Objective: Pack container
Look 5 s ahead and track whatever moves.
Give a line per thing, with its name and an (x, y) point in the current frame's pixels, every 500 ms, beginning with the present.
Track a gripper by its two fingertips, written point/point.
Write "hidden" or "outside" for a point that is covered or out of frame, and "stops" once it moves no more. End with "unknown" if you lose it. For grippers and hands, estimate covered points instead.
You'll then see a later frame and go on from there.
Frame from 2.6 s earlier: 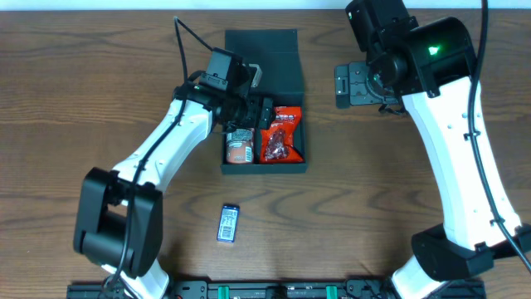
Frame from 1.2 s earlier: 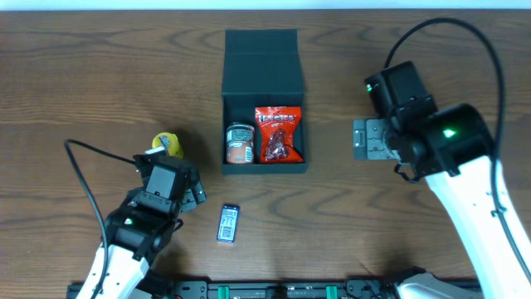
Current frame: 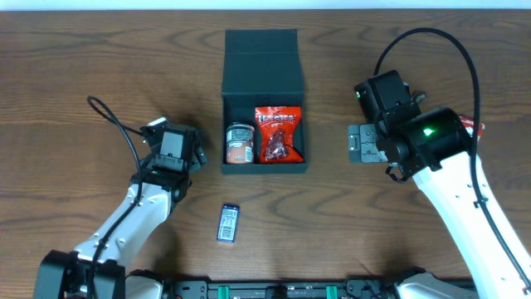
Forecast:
yellow candy bottle: hidden hidden hidden hidden hidden (192, 119) (245, 65) (253, 59) (249, 85) (246, 103) (244, 103)
robot's left gripper: (154, 161)/(188, 145) (156, 162)/(191, 147) (159, 157)/(184, 146) (162, 155)/(181, 148) (163, 158)/(182, 150) (171, 140)/(192, 133) (241, 73)/(259, 64) (254, 69)/(260, 48) (250, 103)/(254, 83) (247, 114)/(251, 94) (242, 112)/(245, 92)

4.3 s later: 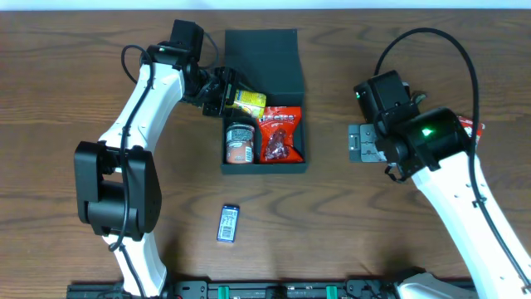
robot's left gripper: (248, 114)/(252, 94) (243, 114)/(246, 95) (246, 109)/(249, 89) (249, 111)/(251, 92) (249, 117)/(253, 87) (253, 96)/(261, 59) (199, 88)/(233, 63) (142, 129)/(190, 121) (133, 139)/(183, 131) stops
robot's right gripper: (362, 142)/(413, 140) (362, 145)/(411, 142) (361, 144)/(411, 142) (361, 144)/(411, 142) (361, 144)/(411, 142) (361, 145)/(411, 142) (373, 142)/(426, 142) (405, 151)/(458, 163) (464, 137)/(506, 164) (443, 139)/(481, 157) (441, 140)/(478, 156)

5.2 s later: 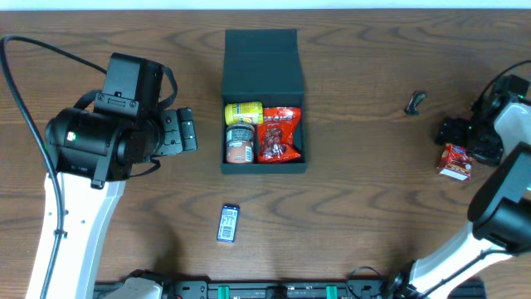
red Hello Panda box: (460, 149) (460, 148) (460, 147) (462, 145) (455, 111) (349, 110) (304, 118) (286, 125) (285, 129) stops
robot's left gripper: (133, 137)/(184, 130) (133, 137)/(184, 131) (133, 137)/(183, 131) (131, 143)/(181, 137) (129, 144)/(179, 138) (120, 149)/(172, 142) (118, 152)/(171, 145) (118, 152)/(171, 145) (118, 152)/(171, 145) (118, 153)/(171, 146) (118, 156)/(170, 150)
robot's right gripper: (438, 143)/(474, 159) (443, 148)/(467, 158) (449, 151)/(461, 156) (451, 150)/(460, 154) (454, 110)/(462, 114) (328, 118)/(336, 118) (285, 131)/(291, 131) (278, 131)/(284, 131) (269, 136)/(288, 137) (261, 123)/(302, 117) (260, 152)/(282, 140)

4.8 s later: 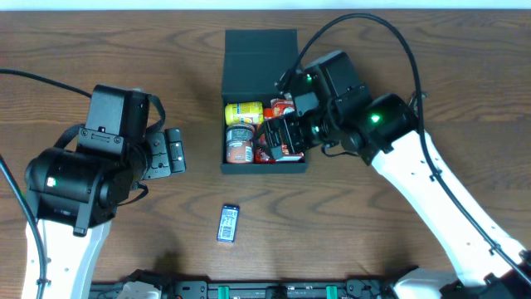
robot's right gripper: (254, 145)/(288, 131) (268, 161)/(278, 146) (264, 156)/(272, 151) (263, 144)/(261, 130) (265, 131)/(265, 127) (270, 125)/(273, 126) (269, 125)/(275, 128) (270, 119)/(277, 121) (268, 101)/(280, 106) (258, 104)/(272, 109) (257, 104)/(270, 110)

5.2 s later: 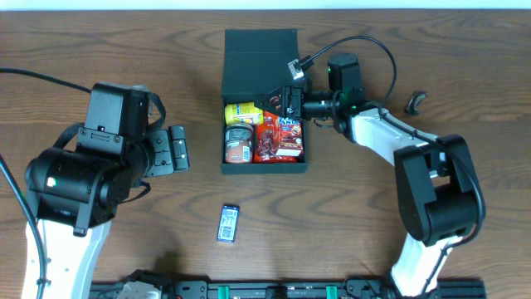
small blue gum pack: (228, 223) (228, 223) (228, 223) (228, 223) (228, 223) (228, 224) (225, 225) (223, 226) (234, 199) (251, 157) (261, 133)
robot's left gripper: (124, 149)/(176, 143) (119, 161)/(172, 156) (163, 195)/(207, 194) (195, 214)/(235, 218) (201, 218)/(239, 218) (206, 222)/(233, 220) (212, 221)/(227, 220) (213, 221)/(227, 220) (221, 203)/(236, 202) (241, 142)/(257, 143) (255, 131)/(268, 132)
robot's right gripper: (257, 103)/(270, 108) (288, 116)/(316, 113) (336, 149)/(379, 148) (339, 153)/(382, 152) (342, 150)/(386, 149) (342, 150)/(386, 149) (342, 150)/(386, 149) (343, 150)/(387, 149) stops

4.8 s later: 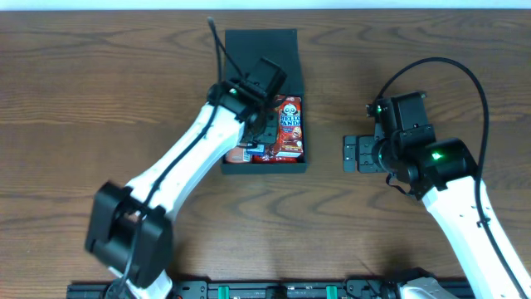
robot's left gripper: (250, 132)/(265, 133) (257, 130)/(271, 132) (250, 135)/(268, 137) (247, 127)/(270, 130) (204, 118)/(253, 121) (194, 130)/(244, 134) (196, 134)/(246, 138) stops
robot's right gripper: (346, 150)/(391, 149) (346, 150)/(391, 149) (348, 150)/(392, 149) (352, 148)/(398, 148) (395, 120)/(438, 137) (389, 95)/(426, 113) (394, 84)/(426, 106) (394, 92)/(424, 114) (405, 88)/(434, 112) (401, 93)/(429, 116) (408, 98)/(424, 111)

